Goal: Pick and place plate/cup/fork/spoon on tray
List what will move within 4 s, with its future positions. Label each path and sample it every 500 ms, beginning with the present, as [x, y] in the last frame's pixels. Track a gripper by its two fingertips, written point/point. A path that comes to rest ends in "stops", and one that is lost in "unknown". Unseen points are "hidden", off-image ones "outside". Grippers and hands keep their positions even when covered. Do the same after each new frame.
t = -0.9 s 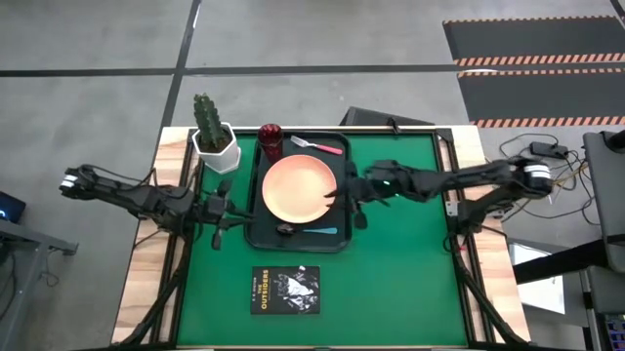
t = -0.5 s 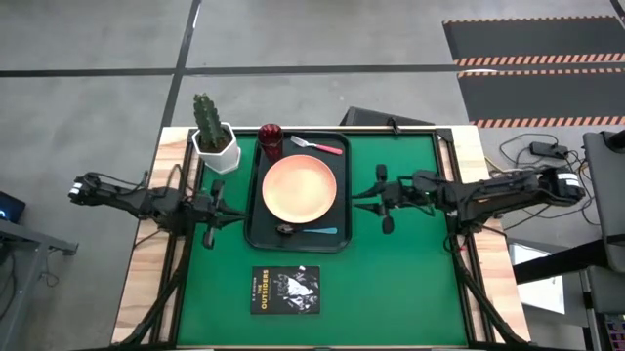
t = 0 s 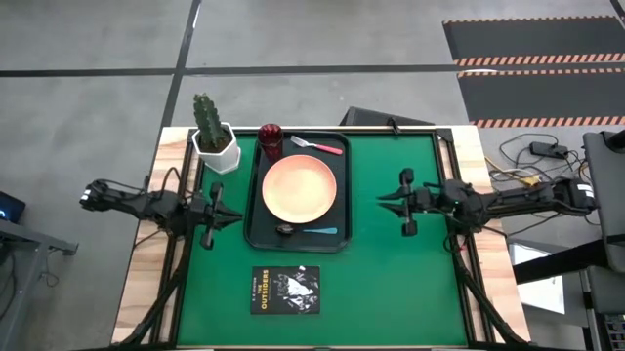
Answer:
robot's right gripper: [378, 201]/[378, 197] [392, 199]/[392, 197] [407, 205]/[406, 203] [413, 210]/[412, 208] [407, 212]/[406, 210] stops

